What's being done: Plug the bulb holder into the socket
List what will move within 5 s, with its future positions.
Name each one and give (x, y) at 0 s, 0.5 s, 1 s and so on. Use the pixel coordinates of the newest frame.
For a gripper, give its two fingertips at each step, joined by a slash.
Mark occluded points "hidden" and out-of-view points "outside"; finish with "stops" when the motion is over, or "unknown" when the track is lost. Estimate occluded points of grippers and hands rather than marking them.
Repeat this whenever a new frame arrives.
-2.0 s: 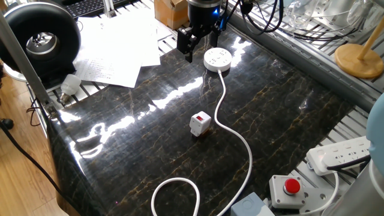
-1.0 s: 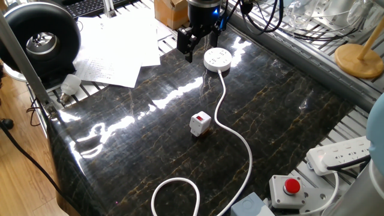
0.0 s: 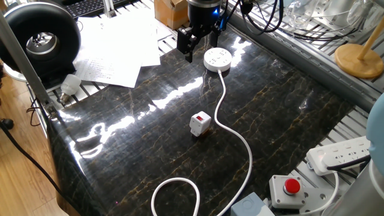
gripper: (189, 60)/(213, 46) (199, 54)/(199, 54) (187, 39)/(188, 39) (184, 38)/(185, 38) (191, 41)/(191, 41) (195, 45)/(195, 45) (197, 40)/(197, 40) (198, 26)/(199, 26) (200, 25)/(201, 25) (200, 28)/(200, 28) (198, 32)/(198, 32)

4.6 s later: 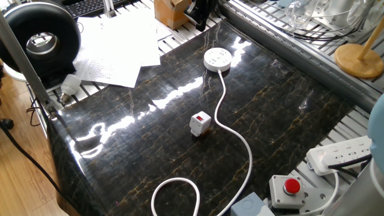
gripper: (199, 29)/(199, 29) (199, 34)/(199, 34) (203, 39)/(203, 39) (204, 40)/(204, 40) (192, 51)/(192, 51) (180, 68)/(180, 68) (187, 63)/(187, 63) (200, 51)/(200, 51) (201, 52)/(201, 52) (189, 63)/(189, 63) (179, 72)/(179, 72)

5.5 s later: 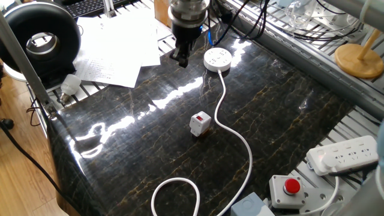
gripper: (182, 66)/(182, 66) (184, 66)/(184, 66) (182, 67)/(182, 67) (177, 70)/(187, 60) (177, 72)/(189, 53) (176, 74)/(185, 57) (181, 66)/(181, 66) (185, 66)/(185, 66) (184, 67)/(184, 67) (178, 64)/(178, 64) (172, 56)/(172, 56)

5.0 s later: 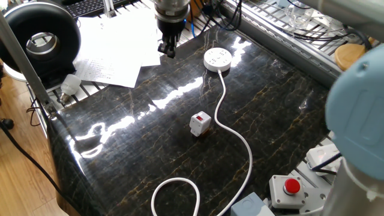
gripper: (172, 56)/(172, 56) (175, 56)/(175, 56) (181, 62)/(181, 62) (186, 63)/(186, 63) (185, 65)/(185, 65) (183, 68)/(182, 68) (182, 78)/(182, 78) (185, 86)/(185, 85) (186, 89)/(186, 89) (185, 84)/(185, 84) (189, 90)/(184, 84)

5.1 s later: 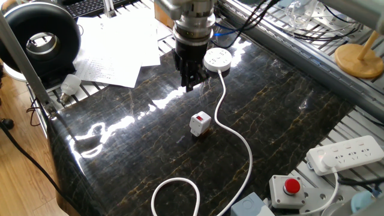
gripper: (189, 91)/(184, 85) (185, 98)/(182, 94) (175, 101)/(175, 100) (172, 105)/(172, 104) (172, 105)/(172, 105) (178, 101)/(178, 101) (191, 91)/(191, 91) (201, 88)/(201, 87) (201, 92)/(201, 91) (201, 94)/(201, 94) (202, 98)/(197, 93)

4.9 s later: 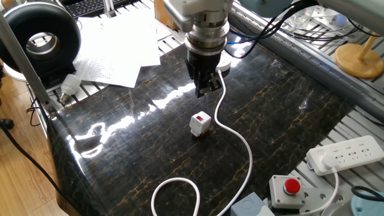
gripper: (201, 97)/(198, 94) (206, 107)/(192, 92) (209, 112)/(194, 98) (207, 116)/(194, 103) (206, 120)/(192, 107) (205, 123)/(191, 111) (206, 124)/(192, 112) stops

